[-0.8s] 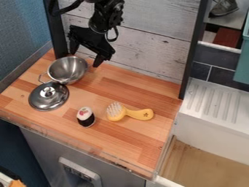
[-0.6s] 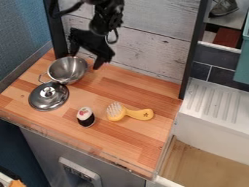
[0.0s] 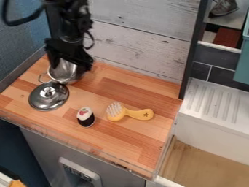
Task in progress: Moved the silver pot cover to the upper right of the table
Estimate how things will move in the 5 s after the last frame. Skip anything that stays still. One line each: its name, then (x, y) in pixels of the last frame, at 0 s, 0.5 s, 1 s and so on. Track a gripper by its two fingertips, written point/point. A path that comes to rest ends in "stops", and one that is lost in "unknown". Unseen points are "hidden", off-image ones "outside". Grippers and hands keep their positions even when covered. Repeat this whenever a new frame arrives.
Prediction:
silver pot lid: (49, 96) (49, 96) (49, 96) (49, 96) (48, 95) (47, 94) (47, 94) (47, 101) (48, 95) (69, 82) (108, 76)
black robot gripper: (54, 68)/(78, 80) (36, 80)/(60, 87) (30, 85)/(54, 93) (25, 91)/(49, 98) (30, 92)/(48, 97) (37, 92)/(47, 96) (38, 92)/(46, 96) (37, 99)/(45, 103) (37, 93)/(45, 97) (59, 78)/(67, 82) (99, 72)/(108, 76)

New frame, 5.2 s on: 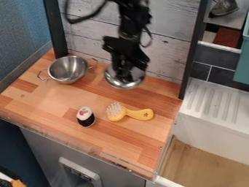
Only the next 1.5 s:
silver pot lid: (125, 75) (144, 87) (150, 90) (151, 90)
black robot gripper: (116, 71)/(125, 75) (136, 83)/(144, 87) (141, 85)/(150, 90) (137, 84)/(155, 96)

